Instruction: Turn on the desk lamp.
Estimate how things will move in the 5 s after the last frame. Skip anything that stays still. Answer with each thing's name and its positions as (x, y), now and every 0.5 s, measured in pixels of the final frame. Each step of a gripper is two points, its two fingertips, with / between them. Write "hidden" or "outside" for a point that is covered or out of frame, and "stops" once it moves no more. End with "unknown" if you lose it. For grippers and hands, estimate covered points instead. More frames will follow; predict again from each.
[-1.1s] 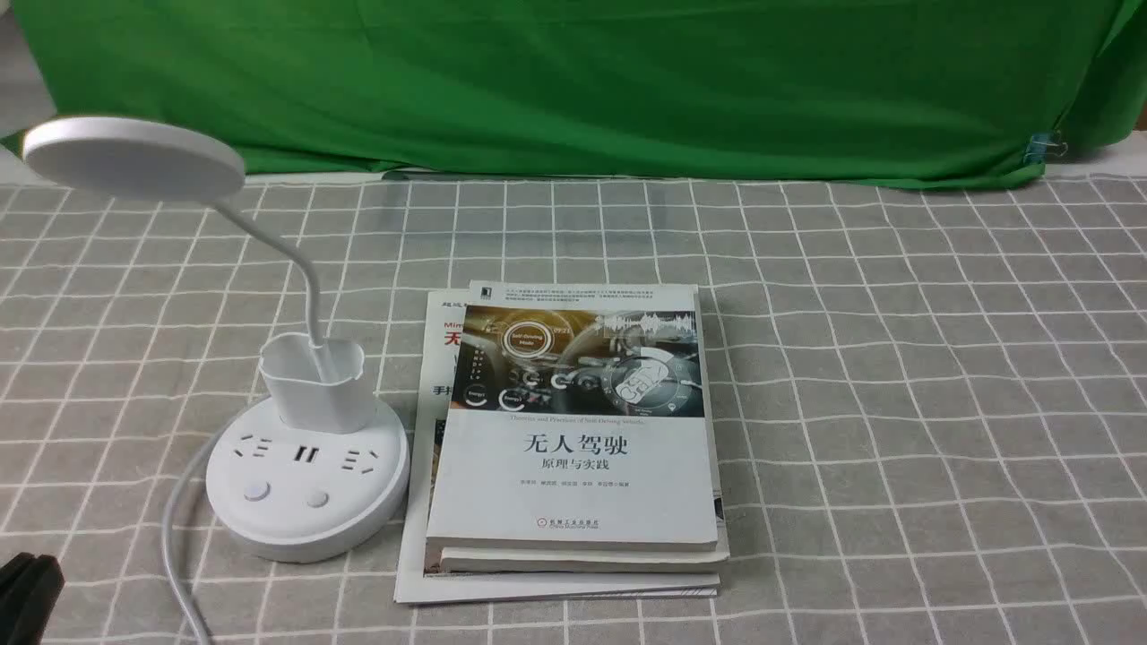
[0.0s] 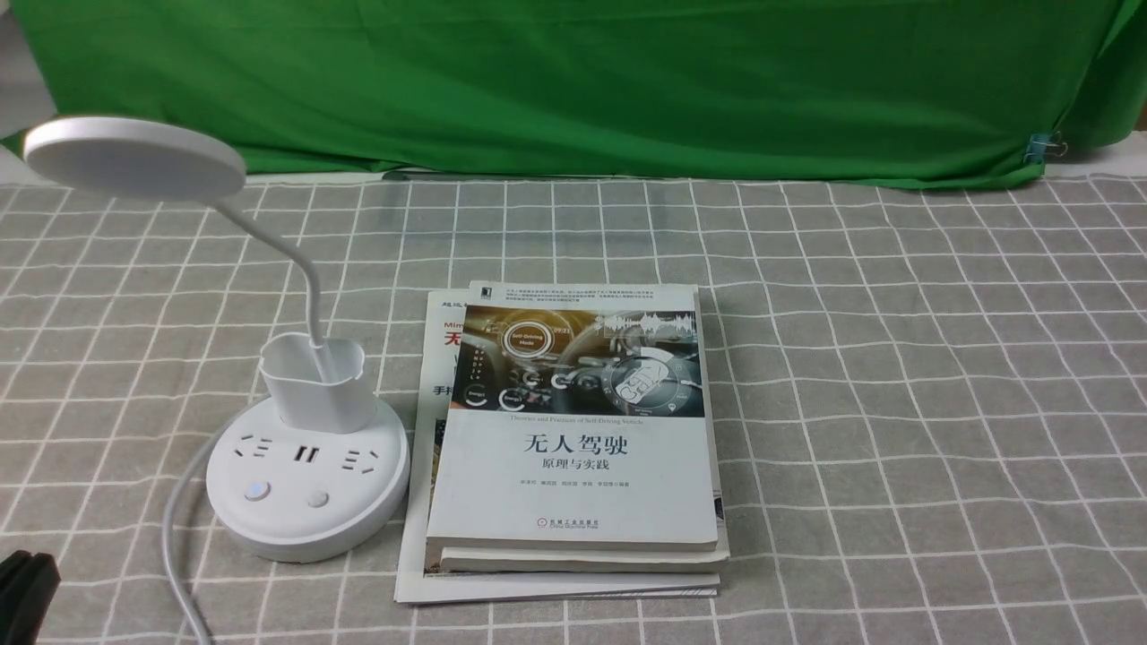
robot's left gripper: (40, 568)/(44, 569) outside outside (43, 448)/(48, 448) (216, 519)/(219, 519) (296, 487)/(299, 487) (314, 473)/(317, 474) (316, 484)/(318, 485) (313, 492)/(316, 492) (319, 491)/(322, 492) (269, 472)/(272, 473)

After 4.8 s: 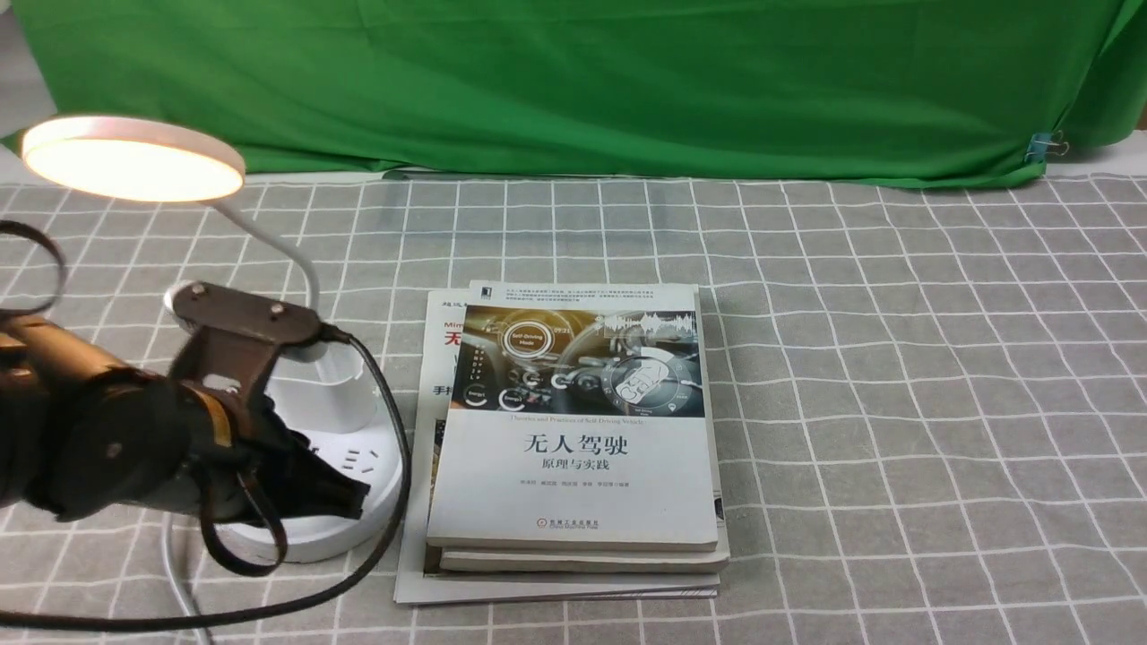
robot's left gripper: (299, 481)/(302, 482) (189, 545)/(192, 546) (71, 489)/(75, 490) (61, 482)/(65, 483) (12, 459)/(16, 461) outside stops

